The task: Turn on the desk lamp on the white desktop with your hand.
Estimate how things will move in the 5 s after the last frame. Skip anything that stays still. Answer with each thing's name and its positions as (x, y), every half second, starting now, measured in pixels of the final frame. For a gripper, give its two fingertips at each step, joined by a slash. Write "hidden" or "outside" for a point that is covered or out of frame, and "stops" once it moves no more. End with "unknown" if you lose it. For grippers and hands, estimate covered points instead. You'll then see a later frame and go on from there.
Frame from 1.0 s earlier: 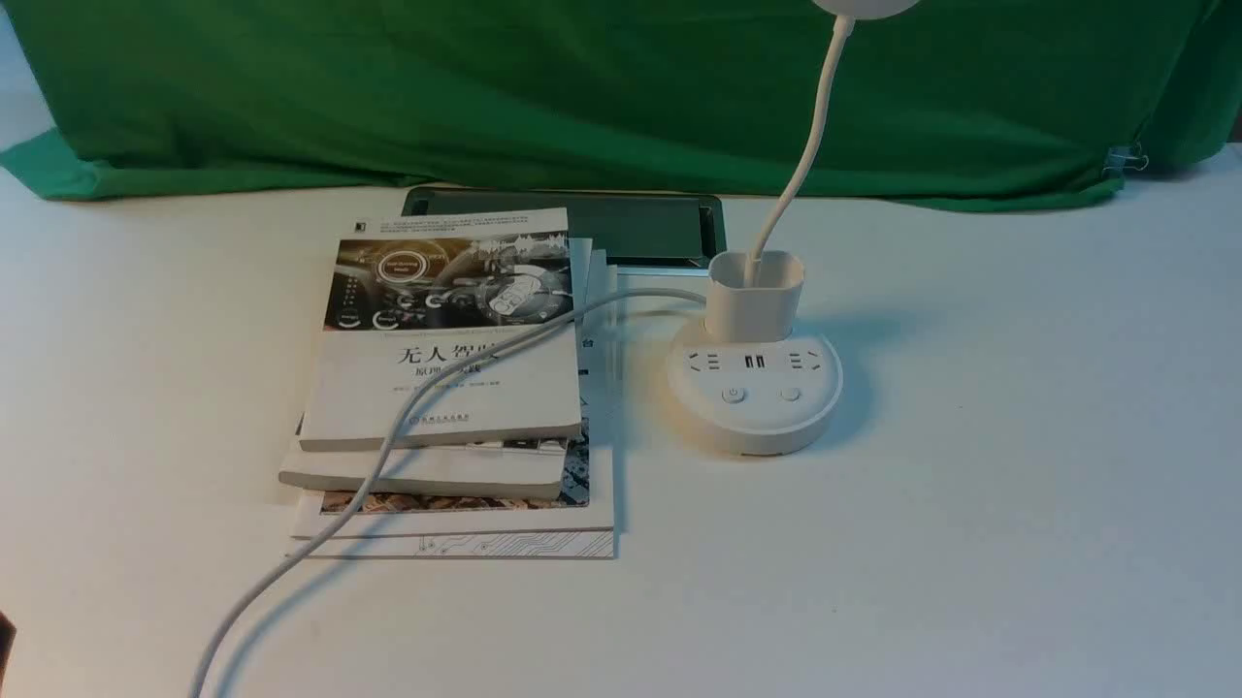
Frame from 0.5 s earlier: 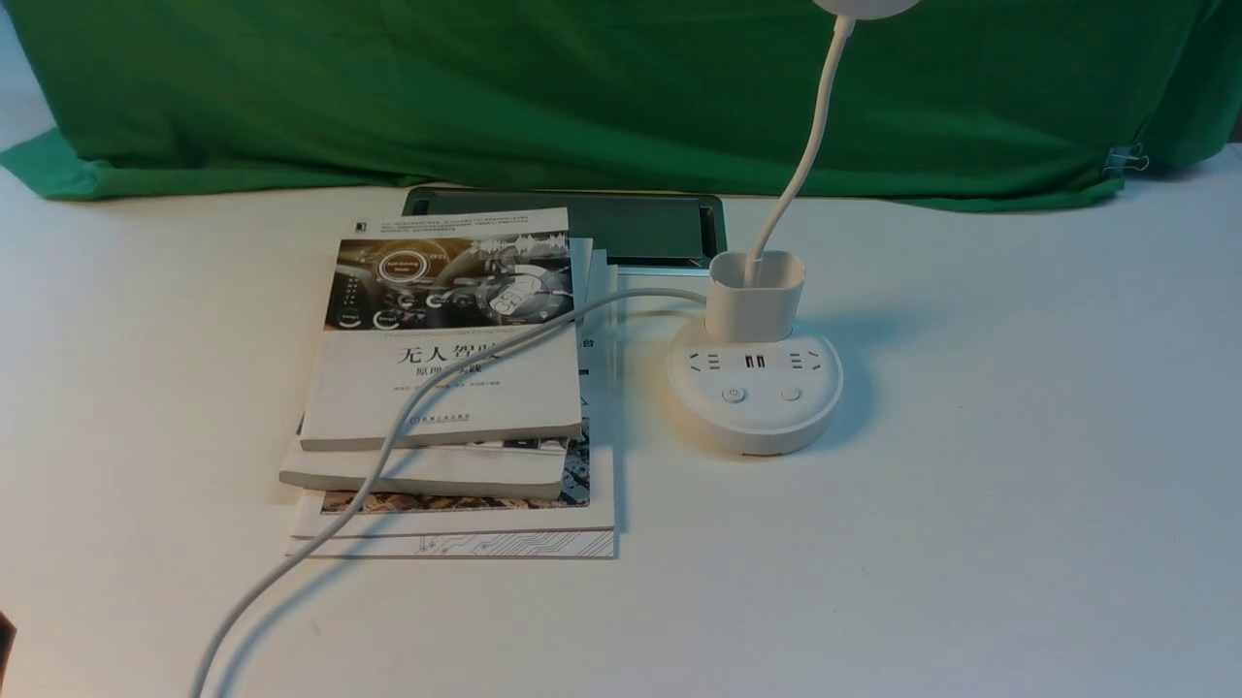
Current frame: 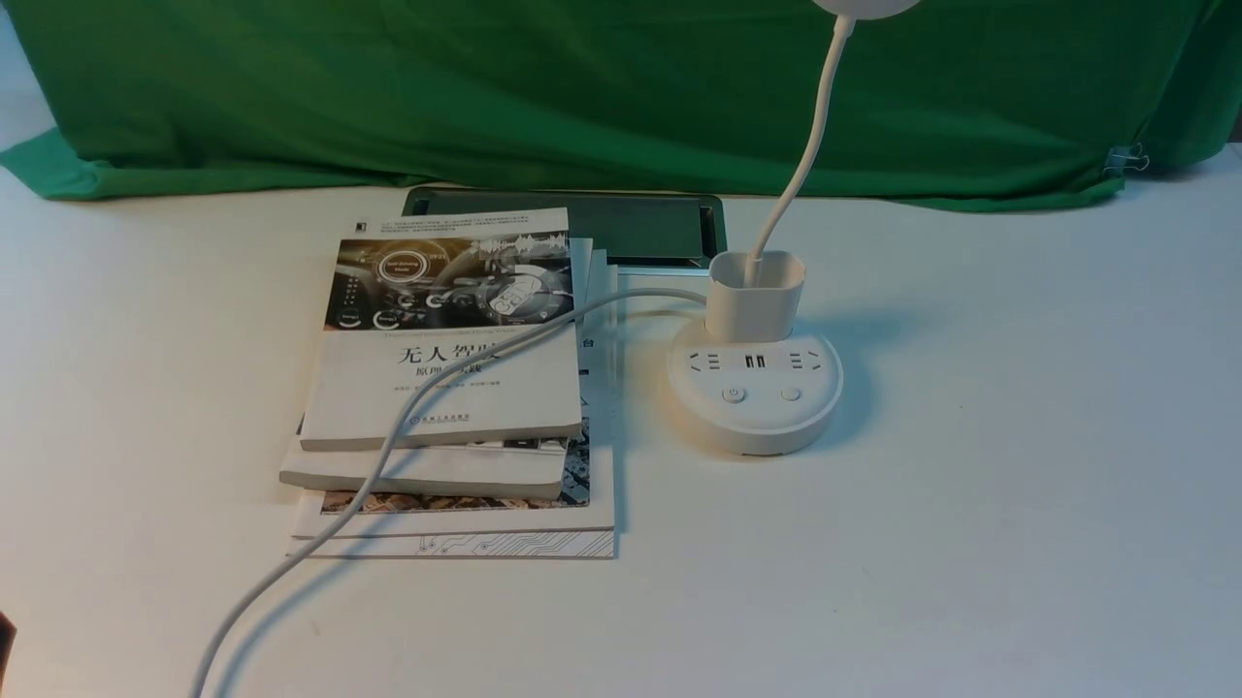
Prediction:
robot's right gripper: outside outside outside outside (1219, 251)/(1224, 247) (1037, 298)/(1041, 295) (930, 336)/(933, 334) (837, 351)/(840, 349) (801, 375)/(803, 373) (788, 378)/(791, 376) (789, 370)/(792, 368)

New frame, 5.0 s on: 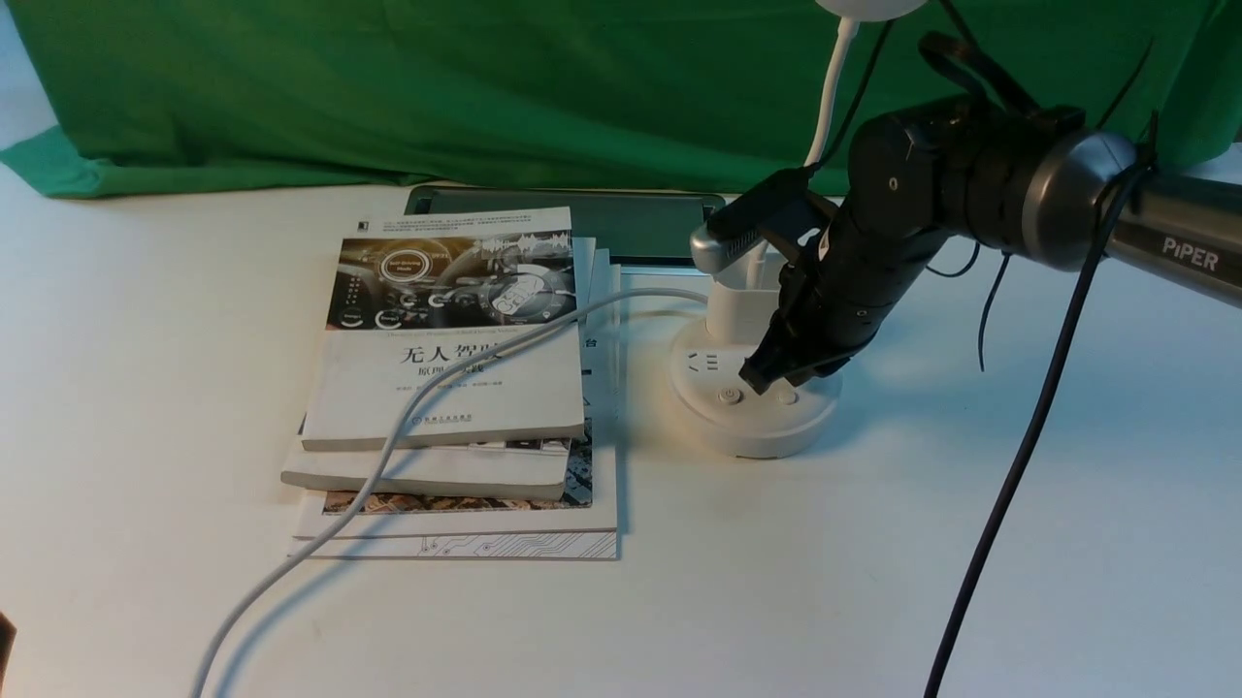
robot's right gripper: (789, 370)/(792, 368) (785, 378)/(787, 376) (783, 394)/(786, 392) (828, 213)/(833, 210) (996, 331)/(1006, 325) (1170, 389)/(1192, 378) outside outside outside outside outside

